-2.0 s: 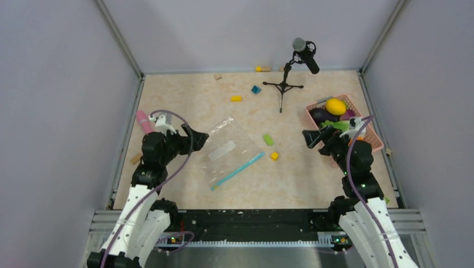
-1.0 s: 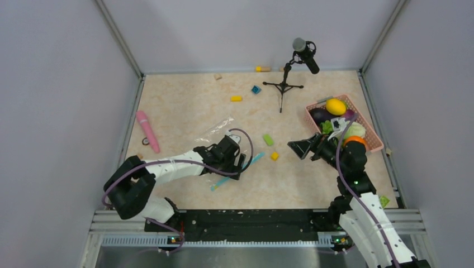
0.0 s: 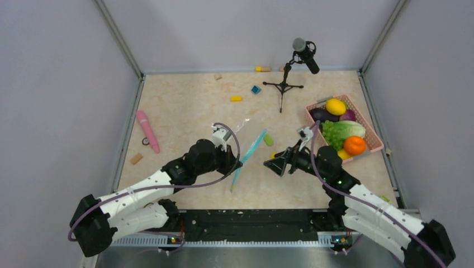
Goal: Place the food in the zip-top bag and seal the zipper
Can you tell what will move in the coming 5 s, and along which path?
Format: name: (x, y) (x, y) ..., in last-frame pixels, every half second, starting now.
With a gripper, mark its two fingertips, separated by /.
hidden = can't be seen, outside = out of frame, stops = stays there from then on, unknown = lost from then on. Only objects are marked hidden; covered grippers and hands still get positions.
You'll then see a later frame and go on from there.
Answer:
clear zip-top bag with blue zipper: (236, 153) (239, 155) (243, 156) (242, 157) (242, 157) (243, 158) (243, 158) (241, 157) (241, 159) (240, 169) (233, 183)
robot's left gripper: (242, 164)/(242, 164) (245, 170)/(245, 170) (246, 170)/(246, 170) (246, 168)/(246, 168) (246, 169)/(246, 169) (249, 171)/(249, 171) (244, 169)/(250, 172) (251, 171)/(251, 171) (247, 168)/(247, 168) stops
robot's right gripper: (265, 161)/(274, 155) (253, 155)/(265, 150) (255, 154)/(267, 150) (258, 153)/(269, 149) (254, 158)/(264, 153) (253, 157)/(256, 156) (252, 160)/(252, 160) (252, 165)/(252, 165) (255, 165)/(256, 164) (254, 160)/(258, 158) (246, 161)/(251, 159)

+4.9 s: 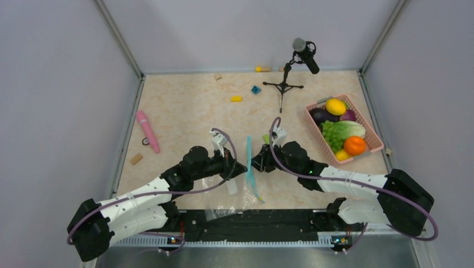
clear zip-top bag with blue zipper: (234, 183) (230, 184) (232, 185) (244, 181) (245, 166) (245, 158) (240, 157) (235, 156) (231, 149) stops
robot's left gripper: (247, 169)/(247, 169) (247, 169)/(247, 169) (247, 175)/(247, 175) (243, 171)/(245, 172) (237, 162)/(251, 166) (228, 153)/(228, 153) (210, 142)/(210, 142) (221, 147)/(221, 147) (227, 139)/(227, 139) (230, 136)/(230, 136) (233, 138)/(233, 138)
robot's right gripper: (248, 161)/(252, 159) (240, 161)/(248, 159) (240, 167)/(247, 161) (246, 164)/(246, 164) (248, 153)/(248, 152) (265, 147)/(265, 147) (267, 138)/(268, 138) (255, 142)/(274, 136) (318, 110)/(339, 119) (324, 123)/(341, 131) (334, 124)/(335, 124)

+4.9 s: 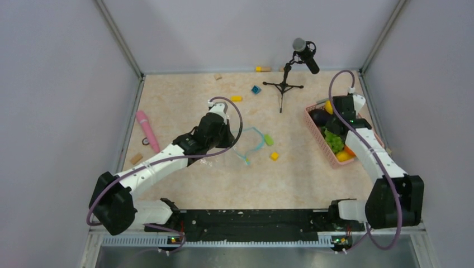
clear zip-top bag with blue zipper: (233, 148) (240, 147) (249, 150) (248, 152) (245, 155) stops
green grape bunch: (333, 138) (295, 124) (266, 140) (261, 145) (257, 150) (253, 155) stops
yellow lemon: (335, 107) (335, 107) (335, 107) (335, 107) (334, 108) (333, 108) (299, 116) (270, 140) (257, 159) stops
robot's left gripper: (233, 138)/(233, 138) (238, 138)/(238, 138) (246, 140)/(246, 140) (247, 139)/(247, 139) (247, 144)/(247, 144) (244, 149)/(244, 149) stops
robot's right gripper: (333, 127)/(334, 127) (290, 111)/(291, 111) (255, 130)/(259, 127) (263, 120)/(282, 117) (324, 99)/(345, 107) (329, 106)/(344, 111) (324, 101)/(340, 106) (259, 159)/(268, 152) (253, 157)/(268, 152) (261, 142)/(279, 137) (295, 124)/(313, 129)

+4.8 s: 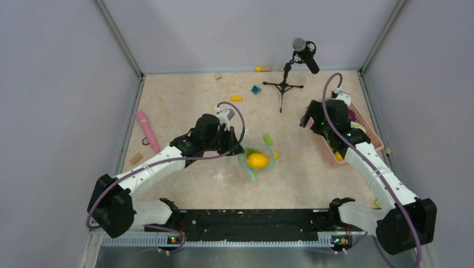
green grape bunch: (253, 155) (253, 155) (251, 154) (247, 145) (244, 150) (244, 152) (244, 153) (244, 153) (244, 154) hidden hidden
yellow lemon: (257, 161) (257, 161) (253, 161) (243, 156) (232, 159) (230, 161) (230, 161) (230, 161) (229, 162) (231, 168) hidden
green lettuce head: (343, 133) (343, 133) (343, 133) (343, 133) (342, 133) (339, 131) (336, 120) (304, 124) (279, 171) (264, 174) (256, 158)
orange fruit: hidden hidden (355, 145) (355, 145) (354, 146) (353, 143) (349, 140) hidden (344, 134) stops
robot's left gripper: (244, 151)/(244, 151) (244, 151)/(244, 151) (243, 151)/(243, 151) (227, 141)/(227, 141) (229, 141)/(229, 141) (234, 142)/(234, 142) (235, 142)/(235, 142) (236, 142)/(236, 142) (236, 145)/(236, 145) (240, 155)/(240, 155) (242, 155)/(242, 155)
robot's right gripper: (301, 120)/(322, 127) (273, 157)/(286, 158) (265, 156)/(265, 156) (259, 128)/(262, 127) (315, 113)/(337, 122) (327, 126)/(343, 136) (341, 120)/(342, 121) (322, 112)/(323, 113) (277, 173)/(277, 173) (266, 173)/(266, 173) (253, 148)/(253, 148)

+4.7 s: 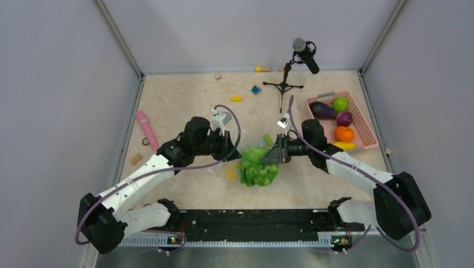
clear zip-top bag with blue zipper: (240, 157) (239, 149) (239, 141) (237, 140) (237, 143) (237, 146) (236, 155) (242, 159) (243, 157) (243, 157) (237, 158)
green grape bunch: hidden hidden hidden hidden hidden (223, 157) (221, 167) (226, 174) (228, 171) (229, 172) (224, 175)
yellow lemon: (233, 171) hidden hidden (232, 154) (232, 156) (231, 159) (229, 170) (234, 177) (236, 173) (236, 174) (232, 174)
green lettuce head: (259, 167) (253, 152) (247, 138) (244, 135) (246, 137) (247, 141) (246, 152) (251, 150) (251, 149) (250, 149) (246, 147)
robot's left gripper: (241, 156)/(241, 156) (244, 155)/(244, 155) (245, 153)/(245, 153) (248, 147)/(248, 147) (247, 154)/(247, 154) (254, 152)/(254, 152) (249, 151)/(249, 151) (247, 143)/(247, 143) stops
robot's right gripper: (260, 161)/(261, 161) (251, 145)/(252, 145) (254, 131)/(255, 132) (250, 130)/(251, 131) (247, 134)/(249, 134) (248, 136)/(249, 136) (243, 146)/(252, 144) (249, 156)/(263, 147) (269, 145)/(287, 147) (262, 148)/(277, 150) (256, 146)/(269, 148)

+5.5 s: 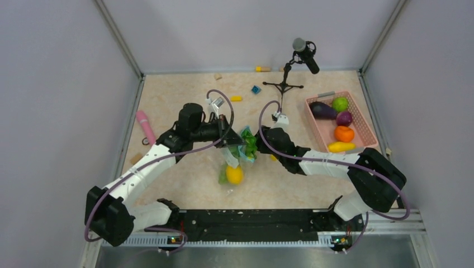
clear zip-top bag with blue zipper: (238, 158) (236, 159) (235, 155) (243, 129) (246, 135) (240, 139) (242, 140) stops
green grape bunch: (227, 175) (226, 178) (221, 176) hidden hidden (228, 156) stops
yellow lemon: (234, 175) (234, 177) (229, 173) (242, 144) (236, 155) (228, 159) stops
green lettuce head: (244, 147) (241, 148) (238, 144) (243, 126) (245, 133) (235, 137) (238, 136) (241, 137) stops
dark purple eggplant: (323, 110) (323, 110) (323, 110) (323, 110) (323, 110) hidden (323, 110) (325, 110) (330, 99) (281, 112) (266, 128)
orange fruit: (344, 134) (344, 134) (344, 134) (344, 134) (344, 134) hidden (344, 134) (343, 133) (334, 131) hidden (328, 132)
purple onion: (344, 118) (344, 118) (344, 118) (344, 118) (344, 118) (344, 118) (345, 119) (347, 119) (351, 127) (348, 121) (348, 121)
robot's left gripper: (246, 142)/(246, 142) (241, 145)/(241, 145) (227, 136)/(227, 136) (218, 120)/(218, 120) (226, 127)/(226, 127) (231, 122)/(231, 122) (239, 123)/(239, 123) (241, 125)/(241, 125) stops
robot's right gripper: (251, 139)/(259, 140) (243, 141)/(248, 141) (254, 140)/(254, 140) (259, 126)/(259, 126) (267, 128)/(267, 128) (286, 119)/(308, 118) (323, 112)/(341, 104) (316, 118)/(328, 108) (325, 104)/(338, 96) (270, 122)/(279, 111) (253, 138)/(260, 127)

